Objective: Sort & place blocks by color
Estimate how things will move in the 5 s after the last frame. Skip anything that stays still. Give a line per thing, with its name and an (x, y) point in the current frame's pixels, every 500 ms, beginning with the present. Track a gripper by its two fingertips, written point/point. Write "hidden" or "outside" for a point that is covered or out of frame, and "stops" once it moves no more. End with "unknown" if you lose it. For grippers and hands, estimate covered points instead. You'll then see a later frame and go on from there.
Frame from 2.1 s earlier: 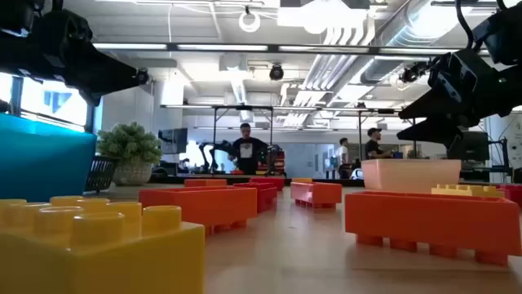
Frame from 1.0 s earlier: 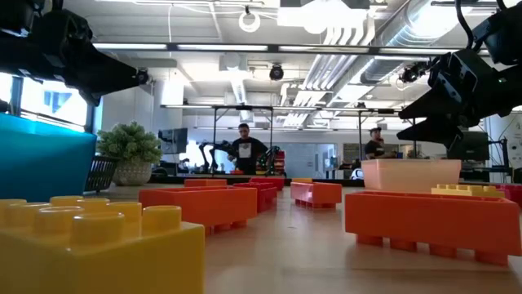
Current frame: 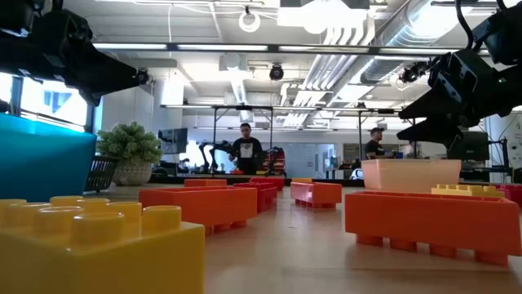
robot's left gripper: (139, 81)/(137, 73) (139, 81)/(137, 73) (139, 81)/(137, 73) (139, 81)/(137, 73) (139, 81)/(137, 73) (139, 81)/(137, 73) (139, 81)/(137, 73) (140, 81)/(137, 73) (140, 68)/(141, 60) (139, 47)/(143, 34) (175, 37)/(184, 26)

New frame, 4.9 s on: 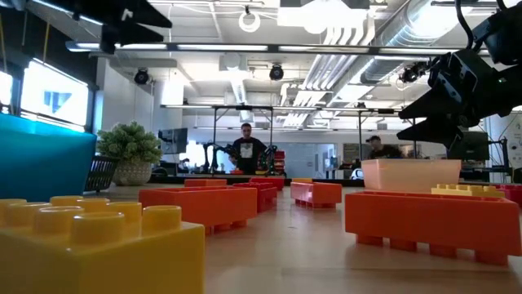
robot's left gripper: (166, 37)/(174, 25) (201, 49)/(212, 39) (205, 108)/(219, 99) (214, 119)/(230, 108) (226, 105)/(241, 92) (225, 142)/(242, 133) (221, 156)/(239, 149) (207, 161)/(228, 156) (204, 173)/(228, 168) (202, 197)/(226, 195) (203, 195)/(213, 196)

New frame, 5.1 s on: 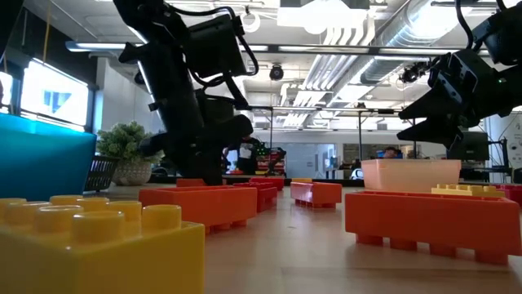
orange block: (201, 186) (157, 150) (113, 113) (41, 100) hidden hidden hidden hidden hidden hidden hidden
robot's left gripper: (205, 194)/(214, 196) (189, 162)/(197, 163) (135, 119)/(140, 119) (49, 112)/(47, 110) outside outside outside outside outside outside (14, 145)/outside
robot's right gripper: (399, 120)/(398, 138) (399, 120)/(398, 138) (399, 120)/(398, 138) (399, 120)/(398, 138) (399, 120)/(398, 138) (399, 120)/(398, 138) (398, 120)/(397, 138) (399, 117)/(399, 139) (397, 67)/(392, 99) (407, 89)/(417, 115) (438, 128)/(465, 152)

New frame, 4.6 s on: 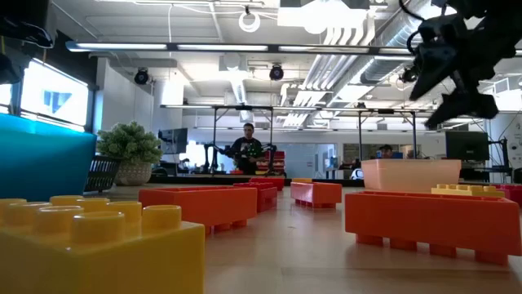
yellow block: (467, 197) (467, 197) (467, 197) (467, 197) (465, 194) (463, 191) (436, 173) (370, 134) (370, 132) (386, 140) (395, 145)
robot's left gripper: outside (14, 145)/outside (22, 143)/outside (23, 143)/(2, 142) (24, 143)/(1, 142) (29, 140)/(9, 138) (59, 122)/(49, 114) (108, 93)/(105, 83) (179, 68)/(181, 65) (208, 62)/(213, 61) (221, 70)/(225, 67)
robot's right gripper: (414, 104)/(429, 128) (429, 125)/(455, 151) (443, 140)/(474, 161) (458, 168)/(490, 172) (450, 203)/(482, 203) (462, 213)/(474, 212) (402, 172)/(410, 172) (351, 132)/(356, 130) (369, 136)/(374, 132) (386, 147)/(393, 144) (389, 151)/(398, 149)

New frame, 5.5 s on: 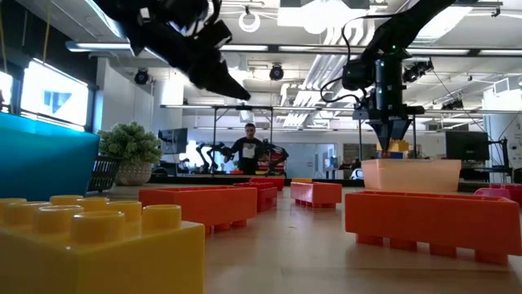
red block: (268, 184) (268, 184) (268, 184) (269, 184) (272, 184) (275, 184) (277, 184) (277, 184) (277, 184) (266, 164) (253, 139)
robot's left gripper: (249, 97)/(250, 98) (272, 111)/(275, 114) (270, 130)/(271, 134) (268, 123)/(270, 125) (265, 144)/(266, 146) (261, 169)/(262, 172) (262, 174)/(262, 178) (272, 171)/(272, 175) (274, 179)/(274, 183) (272, 182)/(272, 185) (265, 168)/(265, 170)
robot's right gripper: (386, 151)/(395, 149) (385, 150)/(396, 147) (379, 150)/(390, 147) stops

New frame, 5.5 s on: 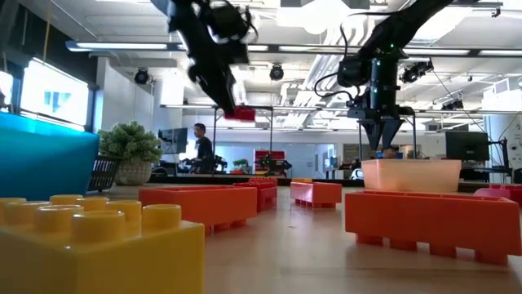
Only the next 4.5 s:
red block: (240, 114) (179, 114) (117, 114) (107, 119) (86, 133) (69, 130) hidden hidden hidden hidden
robot's left gripper: (233, 112)/(232, 112) (171, 90)/(169, 88) (110, 114)/(109, 112) (99, 119)/(99, 116) (75, 130)/(78, 127) (61, 130)/(64, 127) (65, 132)/(69, 130) (74, 126)/(78, 123) (132, 98)/(135, 92) (166, 84)/(170, 76)
robot's right gripper: (374, 150)/(385, 148) (368, 149)/(377, 147) (360, 148)/(372, 147) (354, 146)/(367, 147) (354, 145)/(363, 145) (356, 146)/(367, 146) (372, 143)/(379, 144) (358, 143)/(364, 142) (310, 129)/(316, 128) (298, 128)/(308, 130)

